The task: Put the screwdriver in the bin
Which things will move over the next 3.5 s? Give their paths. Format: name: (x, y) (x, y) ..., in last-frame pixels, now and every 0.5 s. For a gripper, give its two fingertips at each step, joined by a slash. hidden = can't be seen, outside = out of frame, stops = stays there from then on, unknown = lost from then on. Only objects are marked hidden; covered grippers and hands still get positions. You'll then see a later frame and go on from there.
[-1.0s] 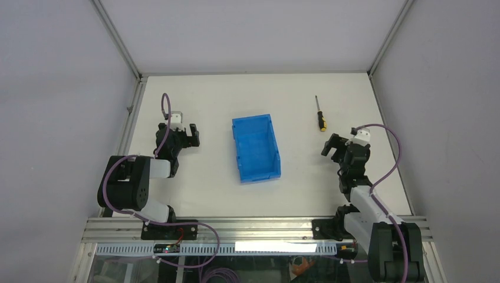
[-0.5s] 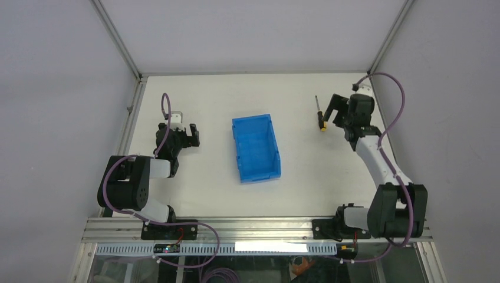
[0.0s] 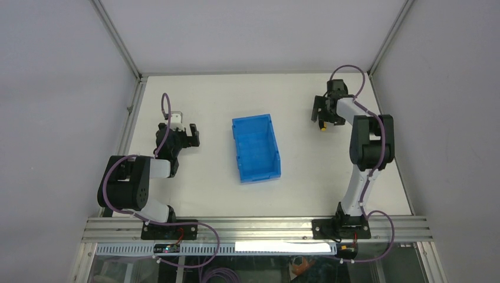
black and yellow screwdriver: (320, 115) (323, 116) (289, 129) (258, 151) (250, 154) stops
right gripper: (313, 120)/(326, 121) (320, 120)/(327, 121) (287, 136)/(294, 137) (256, 158)/(263, 157) (249, 160)/(256, 159) (248, 159)/(259, 155) (303, 137)/(314, 138) (330, 136)/(340, 138)

